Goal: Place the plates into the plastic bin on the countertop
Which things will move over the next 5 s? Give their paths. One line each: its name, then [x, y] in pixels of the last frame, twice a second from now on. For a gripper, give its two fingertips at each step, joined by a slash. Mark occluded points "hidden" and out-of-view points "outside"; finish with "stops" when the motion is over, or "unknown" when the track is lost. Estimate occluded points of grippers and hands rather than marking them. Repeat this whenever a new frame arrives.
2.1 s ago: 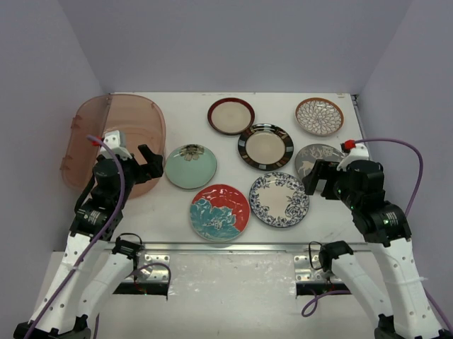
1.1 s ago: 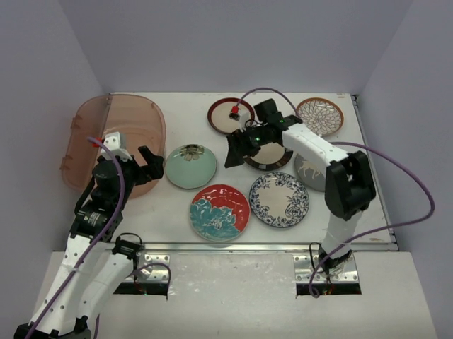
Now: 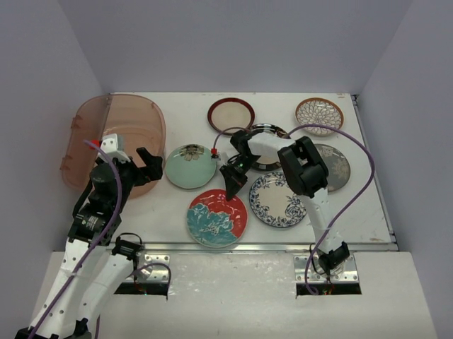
red and teal plate: [217, 218] [216, 207] [218, 183] [222, 160] [224, 156] [180, 126] [111, 129] [125, 146] [132, 141] stops
robot's left gripper: [134, 162]/[160, 158] [135, 162]/[161, 158] [152, 163]/[176, 161] [196, 167]/[205, 167] [207, 161]/[207, 161] [163, 134]/[163, 133] [111, 150]/[111, 149] [118, 154]/[119, 152] [114, 156]/[124, 137] [100, 141]/[112, 119] [123, 146]/[142, 134]
robot's right gripper: [229, 199]/[229, 199] [229, 186]/[229, 186] [238, 167]/[238, 167] [246, 150]/[246, 150] [248, 148]/[249, 149] [263, 141]/[266, 147] [274, 150]/[287, 155] [274, 158]/[286, 161] [273, 161]/[285, 165] [288, 167]/[307, 176] [293, 201]/[313, 211]

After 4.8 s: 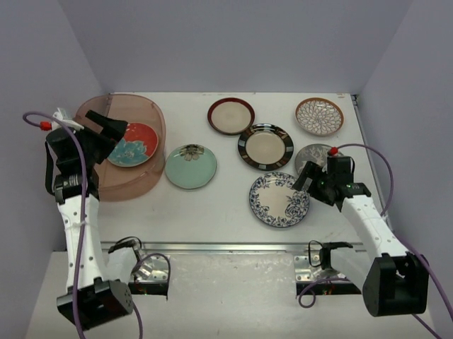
blue and white floral plate: [279, 200] [274, 198] [261, 196] [253, 189] [247, 181] [243, 177] [209, 142] [151, 138] [128, 137] [131, 141] [133, 143]
robot's left gripper: [111, 141]/[126, 123] [133, 151]/[153, 141] [138, 151]/[157, 144] [156, 151]/[173, 149] [201, 169]/[217, 170] [223, 166]/[223, 166] [173, 129]/[173, 129] [104, 134]/[104, 133] [109, 144]/[109, 143] [107, 155]/[117, 135] [115, 161]/[128, 143]
robot's right gripper: [294, 186]/[314, 196] [289, 203]/[300, 209] [279, 205]/[281, 206] [275, 205]/[275, 205] [270, 187]/[270, 187] [269, 185]/[269, 185] [266, 178]/[271, 183] [267, 182]/[276, 186] [267, 183]/[276, 186] [267, 183]/[274, 186] [267, 186]/[277, 191]

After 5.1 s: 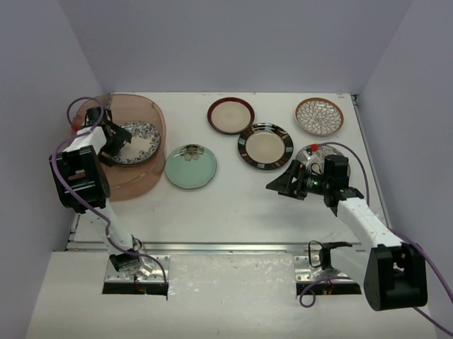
cream plate with dark striped rim: [265, 147] [265, 147] [265, 147] [265, 147] [263, 146] [262, 145] [254, 142] [231, 158] [227, 162] [183, 136] [117, 131]
robot's left gripper: [114, 161]/[128, 143] [96, 137]/[110, 115] [127, 155]/[148, 146] [135, 163]/[156, 156] [139, 162]/[160, 157] [140, 162]/[160, 157] [143, 163]/[163, 158] [186, 156]/[204, 155] [207, 152]/[207, 152] [190, 142]/[190, 142] [98, 137]/[98, 137]
robot's right gripper: [267, 186]/[277, 191] [278, 180]/[292, 192] [287, 186]/[296, 202] [271, 168]/[275, 182] [268, 160]/[269, 164] [267, 160]/[267, 160] [265, 161]/[265, 161] [252, 167]/[252, 167] [249, 175]/[250, 175] [256, 161]/[255, 167] [269, 166]/[273, 174]

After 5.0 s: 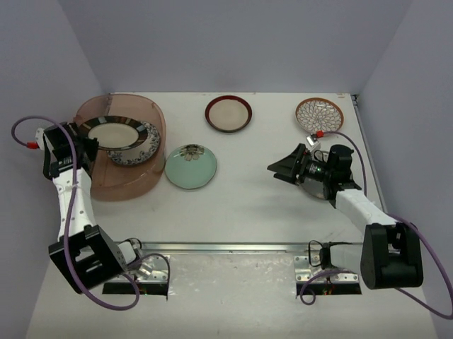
cream plate with dark striped rim: [113, 133] [123, 142] [132, 141] stops
gray deer plate: [325, 175] [325, 175] [325, 175] [325, 175] [325, 175] [325, 175] [325, 175] [324, 172] [316, 168] [276, 162] [252, 163]
robot's left gripper: [96, 143]/[96, 142] [107, 149]/[107, 147] [116, 156]/[120, 144] [110, 153]/[121, 132] [109, 143]/[127, 128] [129, 167]/[152, 158] [131, 168]/[156, 159] [135, 168]/[159, 161] [136, 168]/[160, 161] [189, 166]/[208, 163] [211, 165]/[224, 162]
robot's right gripper: [269, 167]/[273, 174] [269, 171]/[273, 177] [269, 170]/[272, 177] [268, 171]/[273, 178] [286, 156]/[299, 170] [324, 155]/[335, 175] [325, 187]/[333, 209] [323, 183]/[325, 197] [320, 189]/[320, 189] [292, 174]/[292, 174] [263, 181]/[263, 181]

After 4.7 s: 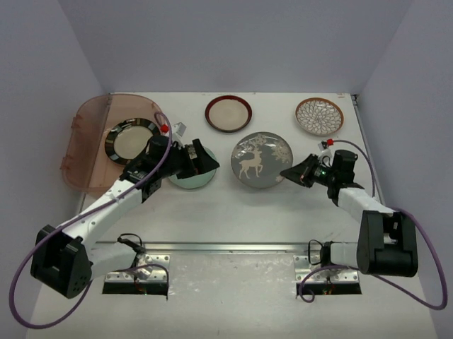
gray deer plate: [262, 160] [247, 164] [222, 155] [163, 127] [124, 129] [129, 137] [132, 139] stops
robot's left gripper: [200, 168]/[218, 165] [213, 164]/[222, 163] [216, 161]/[216, 161] [114, 115]/[115, 114] [112, 139]/[113, 138] [115, 152]/[120, 135] [121, 159]/[130, 138] [118, 161]/[131, 143] [108, 157]/[124, 140] [120, 145]/[142, 136] [131, 158]/[155, 151]
robot's right gripper: [281, 173]/[281, 173] [262, 178]/[262, 178] [261, 174]/[261, 178] [267, 172]/[272, 180] [267, 175]/[273, 180] [267, 177]/[272, 182] [267, 179]/[271, 184] [267, 179]/[271, 184] [265, 181]/[270, 186] [229, 182]/[240, 189] [208, 164]/[212, 166]

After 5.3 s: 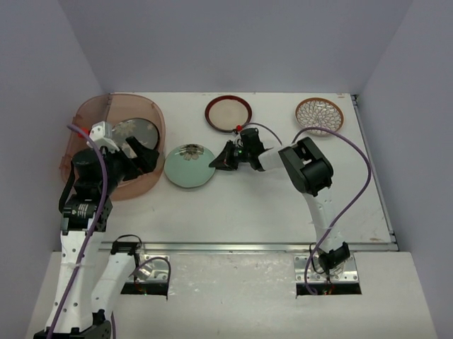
mint green flower plate: [190, 166] [216, 168] [224, 175] [226, 176] [168, 118] [128, 130] [128, 137] [132, 138] stops
robot's left gripper: [134, 158]/[157, 152] [165, 162]/[184, 158] [191, 163]/[204, 161] [208, 162]/[208, 162] [156, 123]/[156, 123] [102, 136]/[102, 136] [109, 144]/[111, 136] [116, 154]/[127, 134] [92, 137]/[105, 115] [137, 161]/[158, 152] [144, 164]/[166, 160]
robot's right gripper: [211, 167]/[211, 167] [239, 170]/[239, 170] [249, 172]/[249, 172] [250, 170]/[250, 170] [265, 161]/[270, 166] [269, 171]/[275, 175] [269, 174]/[274, 175] [269, 174]/[274, 176] [268, 172]/[276, 177] [296, 160]/[304, 178] [286, 129]/[292, 147]

